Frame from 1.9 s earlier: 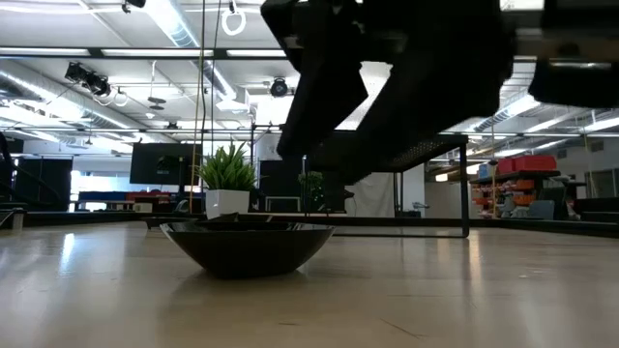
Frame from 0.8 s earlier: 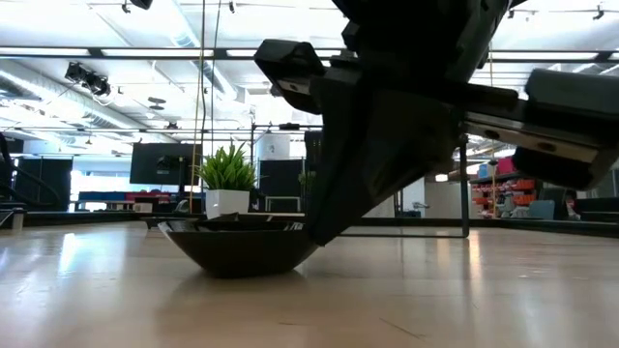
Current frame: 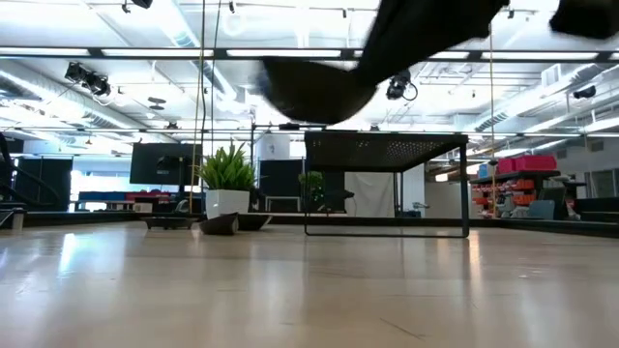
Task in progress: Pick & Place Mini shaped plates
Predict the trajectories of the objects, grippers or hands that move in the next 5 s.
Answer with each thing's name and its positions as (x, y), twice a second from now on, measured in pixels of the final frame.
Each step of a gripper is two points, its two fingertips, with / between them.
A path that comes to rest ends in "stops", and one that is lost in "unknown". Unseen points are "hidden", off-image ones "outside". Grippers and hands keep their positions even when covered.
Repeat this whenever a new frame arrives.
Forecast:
small black bowl: (317, 90) (335, 72) (330, 110) (333, 131) hidden hidden hidden hidden hidden hidden hidden
robot's right gripper: (354, 89)/(354, 88) (351, 65)/(351, 65) (340, 108)/(340, 108) (344, 128)/(344, 128) (346, 136)/(345, 135) (353, 140)/(350, 136) (355, 132)/(354, 131) (355, 140)/(355, 140) (351, 148)/(351, 148) (346, 116)/(346, 116) (320, 16)/(320, 17)

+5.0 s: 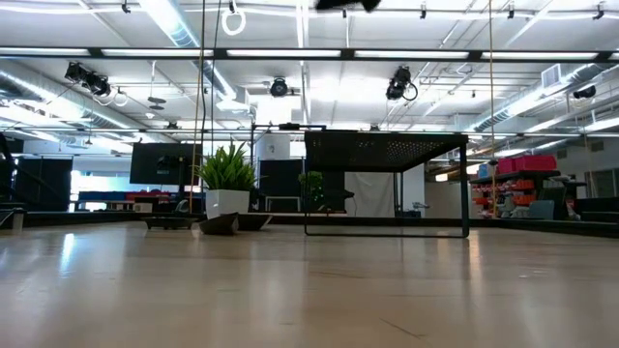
robot's left gripper: outside outside outside outside (1, 86)/outside (7, 160)/outside (20, 232)/outside outside outside outside outside
robot's right gripper: (320, 16)/(320, 17) outside (365, 44)/(365, 45) (360, 41)/(360, 43) (358, 40)/(358, 41) (351, 47)/(351, 48) (350, 45)/(350, 46) (350, 46)/(350, 47) stops

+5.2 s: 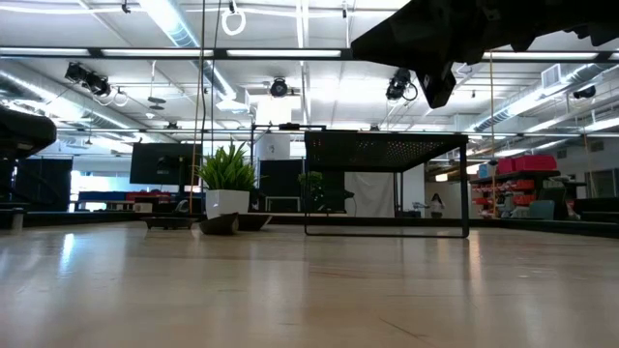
black teardrop-shaped mini plate: hidden hidden (12, 255) (29, 248) (44, 245) (44, 245) (44, 245) (108, 238) (130, 235) stops
robot's left gripper: outside outside (78, 205)/outside (160, 236)/(24, 275) (85, 219)/outside (54, 204)/outside (22, 256)/outside (95, 238)/(29, 270) (122, 223)/(80, 253) (144, 214)/(119, 238) (126, 231)/(112, 251)

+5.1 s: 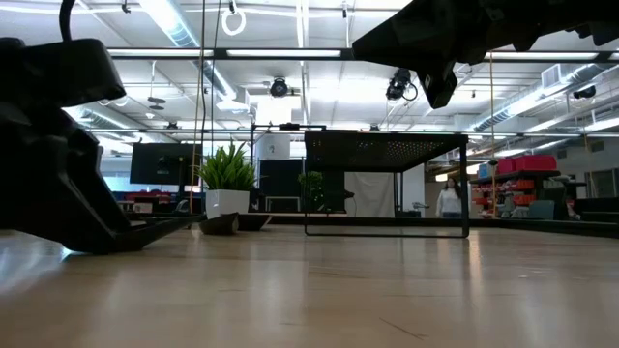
black teardrop-shaped mini plate: (132, 235) (141, 235) (178, 226) (259, 195) (314, 166) (332, 142) (339, 120) (344, 116) (345, 115) (352, 127) (372, 21)
robot's left gripper: (126, 231)/(111, 252) (135, 232)/(123, 251) (164, 221)/(144, 242) (245, 189)/(225, 208) (298, 162)/(275, 177) (317, 142)/(302, 150) (338, 121)/(330, 121) (344, 114)/(338, 112) (345, 115)/(338, 113) (329, 74)/(321, 64) (223, 104)/(228, 112)
robot's right gripper: (355, 50)/(355, 51) (355, 50)/(355, 51) (355, 50)/(355, 51) (358, 45)/(356, 58) (374, 71)/(359, 99) (361, 134)/(351, 141) (346, 113)/(340, 122) (348, 113)/(344, 130) (346, 115)/(344, 125) (357, 128)/(356, 141) (365, 17)/(371, 41)

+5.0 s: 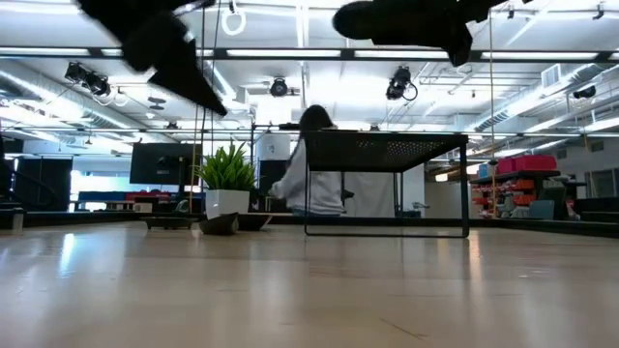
black teardrop-shaped mini plate: (372, 21) (389, 94) (377, 120) hidden hidden hidden hidden hidden hidden hidden hidden
robot's left gripper: (223, 104)/(228, 112) (215, 124)/(225, 122) stops
robot's right gripper: (365, 17)/(371, 41) (375, 91)/(388, 100) (365, 120)/(378, 126) (365, 139)/(380, 142) (363, 136)/(379, 139) (367, 143)/(384, 145) (364, 143)/(387, 145) (359, 132)/(369, 135) (360, 139)/(361, 140) (356, 150)/(356, 150) (365, 127)/(365, 127)

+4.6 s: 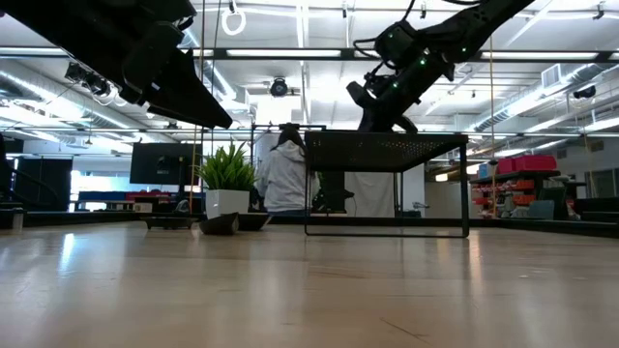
robot's right gripper: (354, 143)/(354, 143) (374, 129)/(375, 129) (385, 143)/(385, 143) (397, 152)/(397, 153) (396, 150)/(397, 150) (391, 146)/(391, 147) (387, 136)/(387, 137) (380, 141)/(380, 141) (384, 146)/(384, 146) (382, 145)/(383, 145) (373, 133)/(373, 134)

